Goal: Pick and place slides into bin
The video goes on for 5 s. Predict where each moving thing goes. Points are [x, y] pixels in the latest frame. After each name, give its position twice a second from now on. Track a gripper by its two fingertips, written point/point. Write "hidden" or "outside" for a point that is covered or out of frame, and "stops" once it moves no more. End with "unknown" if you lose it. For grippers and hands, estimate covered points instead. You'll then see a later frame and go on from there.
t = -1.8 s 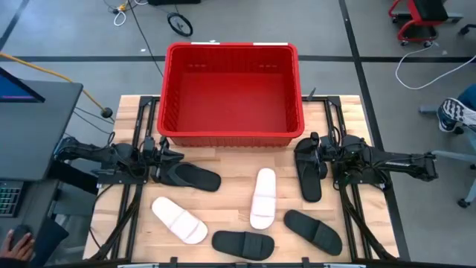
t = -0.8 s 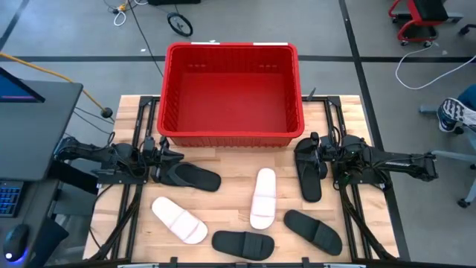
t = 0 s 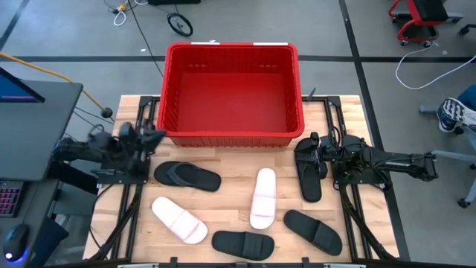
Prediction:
robot's left gripper: [165, 129]/[164, 130] [145, 97]/[145, 98] [135, 87]/[135, 88] [143, 93]/[143, 94] [146, 96]/[146, 97] [151, 100]/[151, 101] [152, 102]/[152, 103] [153, 102]/[153, 103] [153, 102]/[153, 103] [157, 106]/[157, 107] [159, 107]/[159, 108]
robot's right gripper: [295, 159]/[293, 151] [295, 159]/[293, 151] [306, 152]/[302, 143] [299, 158]/[293, 147] [264, 190]/[264, 182] [280, 219]/[282, 210] [283, 213]/[291, 207] [267, 205]/[272, 197] [262, 196]/[266, 187] [260, 203]/[263, 195] [260, 212]/[262, 205]

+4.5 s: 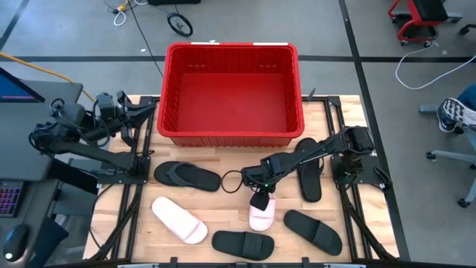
pink slide sandal: [263, 200] [262, 204] [262, 202] [262, 197] [262, 161] [259, 89] [252, 91] [256, 93] [257, 96] [255, 98] [253, 101]
robot's left gripper: [157, 106]/[157, 107] [159, 107]/[159, 108] [159, 107]/[159, 109] [159, 108]/[159, 108] [159, 108]/[159, 108] [160, 108]/[160, 109] [173, 114]/[173, 114] [179, 117]/[179, 118] stops
robot's right gripper: [260, 203]/[263, 195] [260, 212]/[262, 205] [260, 218]/[262, 212] [263, 218]/[263, 217] [259, 151]/[259, 151] [254, 77]/[254, 77] [242, 86]/[242, 87] [247, 90]/[247, 90] [247, 92]/[249, 92] [250, 91]/[257, 92] [244, 81]/[250, 80]

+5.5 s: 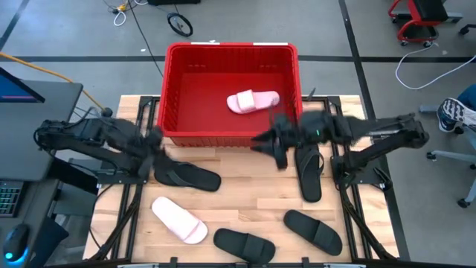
pink slide sandal: [180, 220] [180, 220] [180, 220] [180, 220] [183, 214] [187, 208] [193, 201] [203, 193] [205, 192] [206, 191] [211, 185]
robot's left gripper: [179, 170]/[178, 171] [166, 196]/[168, 200] [174, 216]/[178, 221] [180, 222]/[182, 226] [176, 238]/[176, 238] [166, 213]/[166, 213] [186, 208]/[186, 208] [193, 200]/[193, 200] [195, 198]/[195, 198] [200, 196]/[200, 196] [204, 187]/[202, 191]
robot's right gripper: [250, 147]/[251, 140] [241, 167]/[244, 158] [240, 167]/[244, 159] [240, 167]/[244, 159] [240, 169]/[243, 161] [238, 175]/[242, 171] [216, 170]/[219, 168] [214, 172]/[219, 169] [212, 163]/[217, 160] [213, 163]/[217, 161] [219, 166]/[220, 165]

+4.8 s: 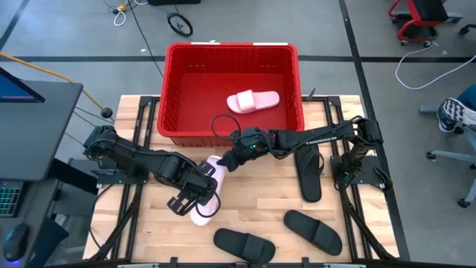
pink slide sandal: [207, 191] [215, 176] [223, 162] [224, 149] [246, 84] [245, 74] [248, 75] [248, 75] [254, 82] stops
robot's left gripper: [202, 192]/[201, 194] [204, 185]/[201, 193] [201, 182]/[201, 191] [212, 150]/[214, 159] [209, 119]/[212, 127] [213, 101]/[216, 107] [212, 100]/[215, 106] [212, 101]/[215, 107] [213, 104]/[216, 109] [205, 118]/[207, 123] [208, 144]/[210, 147]
robot's right gripper: [217, 164]/[218, 163] [219, 163]/[220, 162] [233, 128]/[234, 127] [237, 121]/[239, 120] [267, 63]/[269, 63] [262, 60]/[264, 61] [262, 62]/[264, 63] [255, 65]/[262, 65] [279, 43]/[287, 42] [288, 125]/[290, 122] [302, 177]/[310, 175]

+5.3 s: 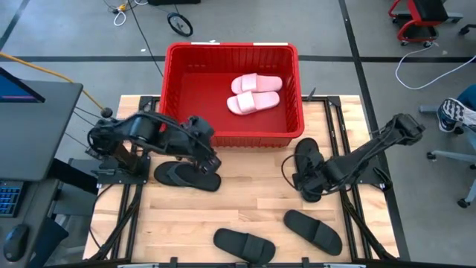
black flip-flop: [309, 169] [309, 169] [309, 170] [305, 193] [287, 175] [271, 116] [263, 100] [258, 90] [260, 88] [257, 82] [225, 55]
robot's left gripper: [213, 151]/[216, 154] [223, 162]/[226, 165] [226, 163]/[228, 165] [230, 167]/[232, 169] [242, 168]/[244, 170] [245, 158]/[250, 166] [244, 131]/[253, 140] [245, 127]/[253, 135] [251, 125]/[252, 127] [248, 126]/[250, 128] [217, 92]/[219, 93]
robot's right gripper: [306, 177]/[314, 175] [302, 168]/[310, 167] [298, 165]/[303, 163] [301, 197]/[301, 197] [281, 175]/[281, 175] [267, 114]/[267, 114] [244, 106]/[244, 106] [250, 98]/[250, 98] [248, 95]/[248, 95] [252, 103]/[255, 98] [264, 124]/[267, 118]

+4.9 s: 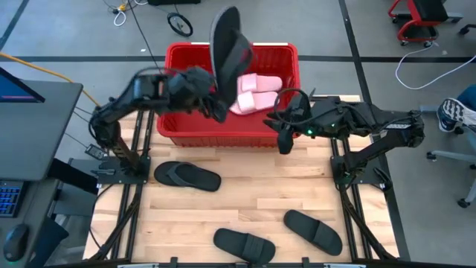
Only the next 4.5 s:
black flip-flop: [228, 57] [217, 56] [225, 70] [234, 75] [239, 80] [245, 84] [251, 96] [257, 112] [260, 118] [262, 118]
robot's left gripper: [222, 96]/[224, 97] [206, 91]/[208, 91] [217, 102]/[219, 102] [220, 104]/[221, 105] [217, 100]/[218, 102] [222, 110]/[223, 112] [223, 116]/[223, 118] [225, 124]/[225, 126] [229, 129]/[229, 131] [228, 120]/[228, 128]
robot's right gripper: [263, 121]/[266, 115] [268, 139]/[270, 133] [274, 155]/[276, 149] [277, 158]/[278, 151] [276, 153]/[279, 146] [276, 145]/[280, 140] [279, 108]/[285, 104] [282, 95]/[285, 89] [285, 112]/[286, 105] [285, 113]/[286, 110]

